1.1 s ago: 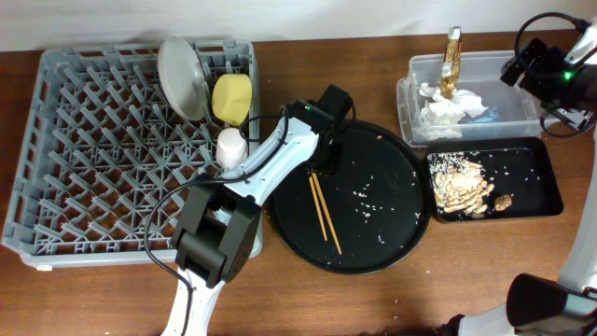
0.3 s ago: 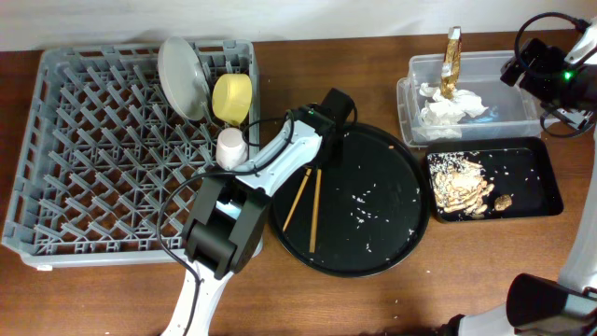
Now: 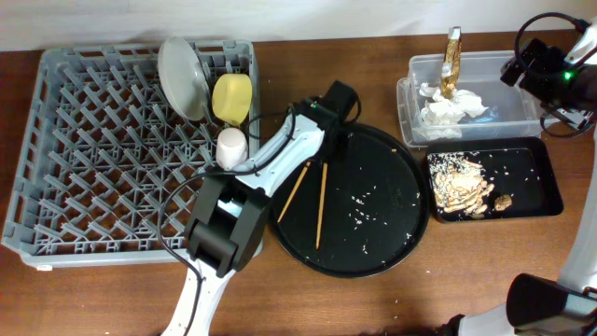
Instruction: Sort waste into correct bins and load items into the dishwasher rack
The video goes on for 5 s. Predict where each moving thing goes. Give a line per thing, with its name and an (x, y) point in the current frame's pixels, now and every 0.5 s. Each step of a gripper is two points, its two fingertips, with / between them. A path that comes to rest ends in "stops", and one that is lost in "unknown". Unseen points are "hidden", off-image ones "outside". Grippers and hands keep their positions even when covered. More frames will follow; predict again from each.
wooden chopstick: (322, 205) (227, 163) (189, 168) hidden hidden (203, 168) stops
wooden chopstick: (301, 178) (301, 178) (301, 178) (301, 178) (300, 170) (298, 161) (263, 156) (220, 153) (203, 152) stops
robot's left gripper: (328, 155)/(328, 155) (239, 100)/(239, 100) (187, 106)/(187, 106) (250, 99)/(277, 107) (305, 157)/(319, 165) (312, 161)/(312, 161) (193, 77)/(193, 77) (185, 123)/(206, 123) (137, 56)/(197, 55) stops
robot's right gripper: (504, 68)/(548, 98) (504, 68)/(548, 98) (504, 68)/(548, 98) (504, 68)/(548, 98) (504, 68)/(548, 98) (504, 68)/(548, 98) (504, 68)/(548, 98) (504, 68)/(548, 98) (504, 68)/(548, 98) (458, 50)/(522, 56) (431, 167)/(484, 161)

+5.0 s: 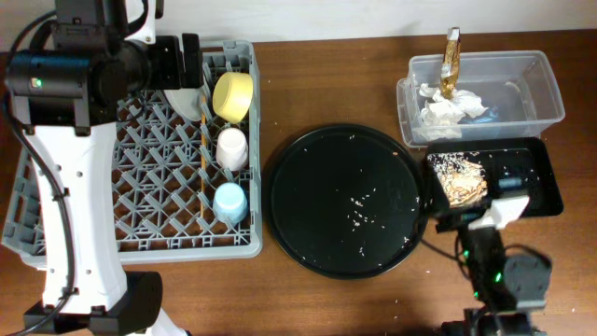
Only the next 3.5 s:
robot's left gripper: (141, 58)/(200, 56) (141, 59)/(200, 57) (141, 59)/(200, 57) (123, 80)/(184, 79) (132, 203)/(186, 197) (144, 216)/(196, 213) stops
robot's right gripper: (431, 167)/(484, 161) (412, 204)/(458, 200) stops

